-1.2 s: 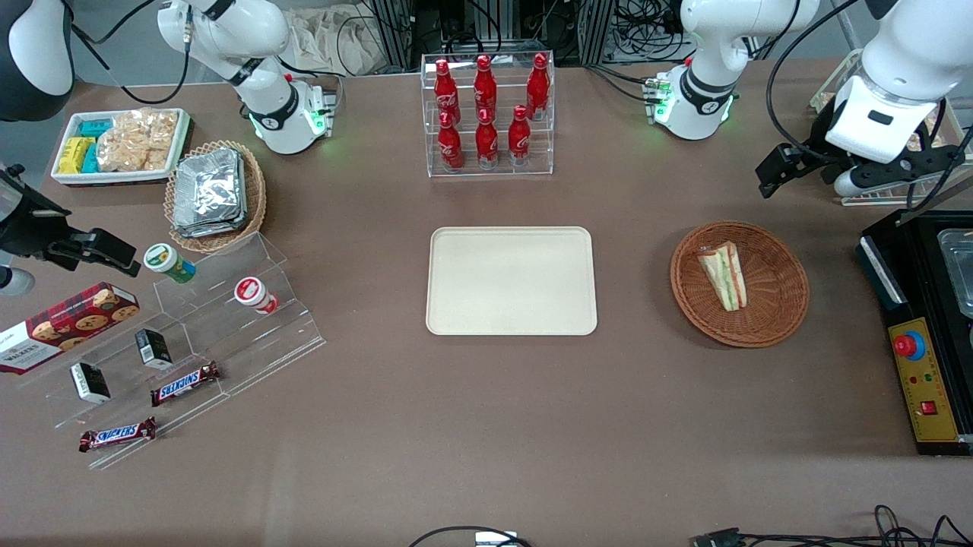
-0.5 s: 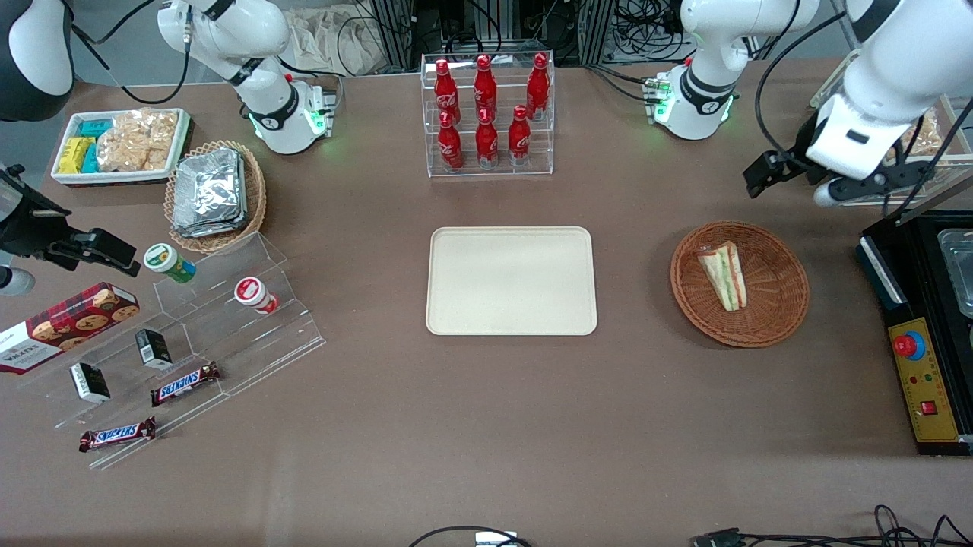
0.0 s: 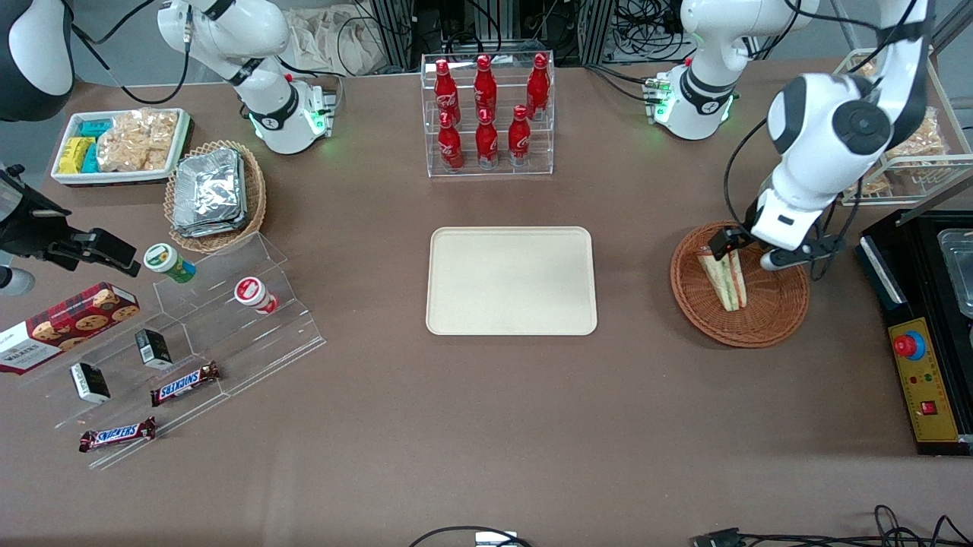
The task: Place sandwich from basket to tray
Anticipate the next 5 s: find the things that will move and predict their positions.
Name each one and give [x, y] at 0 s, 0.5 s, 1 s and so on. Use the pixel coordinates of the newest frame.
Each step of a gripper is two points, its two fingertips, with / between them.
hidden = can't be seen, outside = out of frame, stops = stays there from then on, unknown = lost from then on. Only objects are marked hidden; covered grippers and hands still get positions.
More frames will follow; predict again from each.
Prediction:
wrapped triangular sandwich: [724, 275] [724, 275] [724, 275] [732, 266] [769, 235] [766, 215] [656, 229] [577, 245] [568, 271] [564, 286] [564, 286]
gripper: [718, 256]/[760, 245] [703, 272]/[741, 261] [701, 273]/[737, 264] [714, 267]/[726, 264] [766, 221]/[774, 219] [787, 192]/[797, 190] [623, 193]/[633, 193] [569, 217]/[579, 216] [555, 260]/[562, 260] [561, 277]/[568, 278] [554, 277]/[575, 278]

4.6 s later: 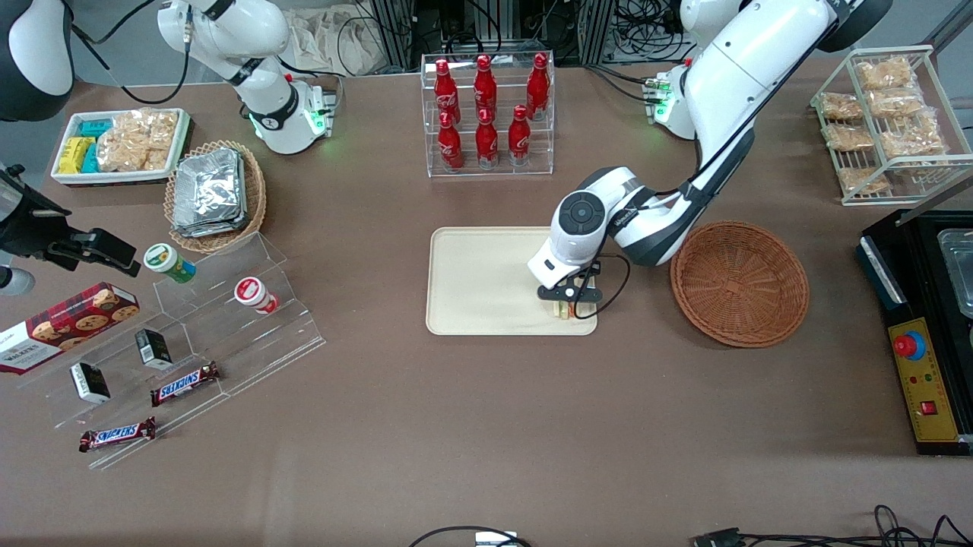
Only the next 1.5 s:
gripper: [561, 277]/[568, 278] [552, 277]/[577, 278] [550, 274]/[591, 274] [595, 243]/[646, 238]

